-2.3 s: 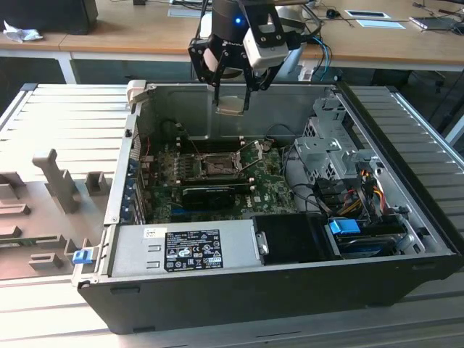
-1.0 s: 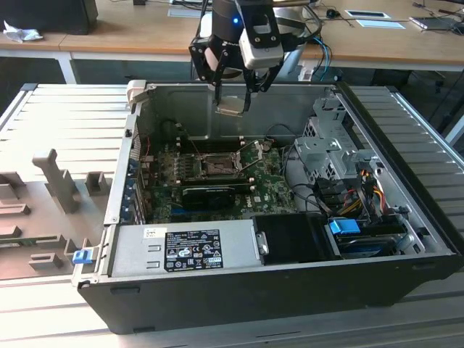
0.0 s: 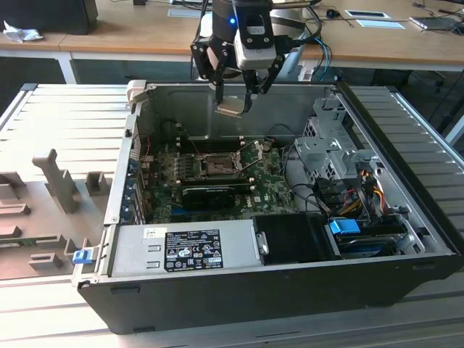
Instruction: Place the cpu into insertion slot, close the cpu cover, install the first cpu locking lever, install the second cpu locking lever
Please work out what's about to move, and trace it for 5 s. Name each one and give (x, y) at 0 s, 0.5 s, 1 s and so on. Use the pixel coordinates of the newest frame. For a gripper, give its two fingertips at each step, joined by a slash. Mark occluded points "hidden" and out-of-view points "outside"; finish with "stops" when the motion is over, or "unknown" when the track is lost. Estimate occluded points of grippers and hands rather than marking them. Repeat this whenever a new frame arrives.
gripper: (245, 110)/(221, 104) (246, 111)/(222, 104) (246, 112)/(223, 104) (246, 113)/(224, 104) (247, 113)/(225, 104) (247, 114)/(226, 104) (247, 115)/(227, 104) (247, 115)/(228, 104) stops

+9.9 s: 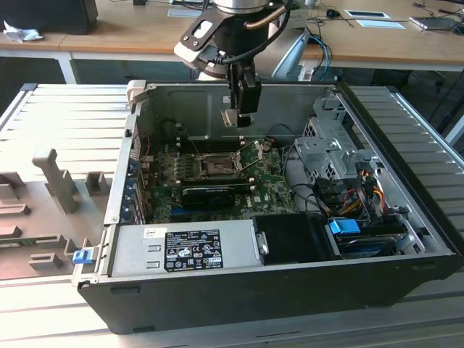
silver square cpu: (236, 118) (232, 123) (227, 127) (225, 131) (224, 134) (223, 137) (223, 139) (223, 142) (223, 145) (223, 148) (223, 151)
gripper: (243, 127)/(238, 112) (233, 132)/(229, 116) (230, 136)/(226, 121) (230, 141)/(226, 125) (230, 144)/(225, 128) (229, 146)/(225, 131) (229, 148)/(225, 132) (229, 150)/(225, 134) (228, 153)/(224, 137) (228, 157)/(224, 142) (227, 160)/(224, 145)

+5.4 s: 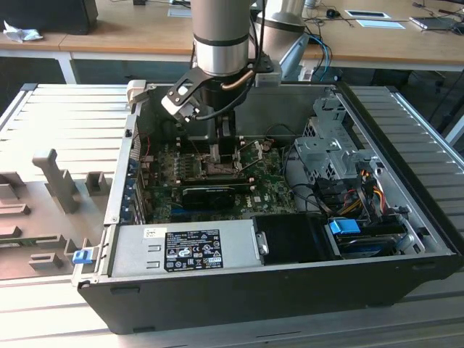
silver square cpu: (223, 154) (223, 156) (223, 159) (223, 160) (223, 160) (223, 160) (222, 161) (221, 161) stops
gripper: (226, 163)/(225, 147) (226, 166)/(225, 150) (225, 168)/(226, 152) (224, 169)/(225, 154) (224, 167)/(224, 152) (224, 168)/(223, 153) (223, 168)/(222, 153) (222, 170)/(220, 155) (221, 172)/(220, 157) stops

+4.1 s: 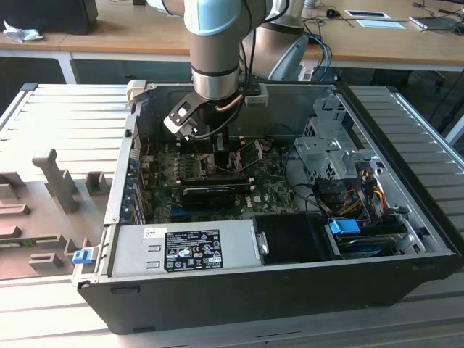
gripper: (221, 172)/(220, 158) (221, 174)/(220, 159) (221, 174)/(220, 159) (221, 173)/(220, 156) (221, 168)/(220, 158) (221, 161)/(221, 161) (221, 159)/(221, 159) (224, 159)/(224, 159) (225, 160)/(225, 159) (225, 159)/(225, 159) (225, 156)/(225, 155)

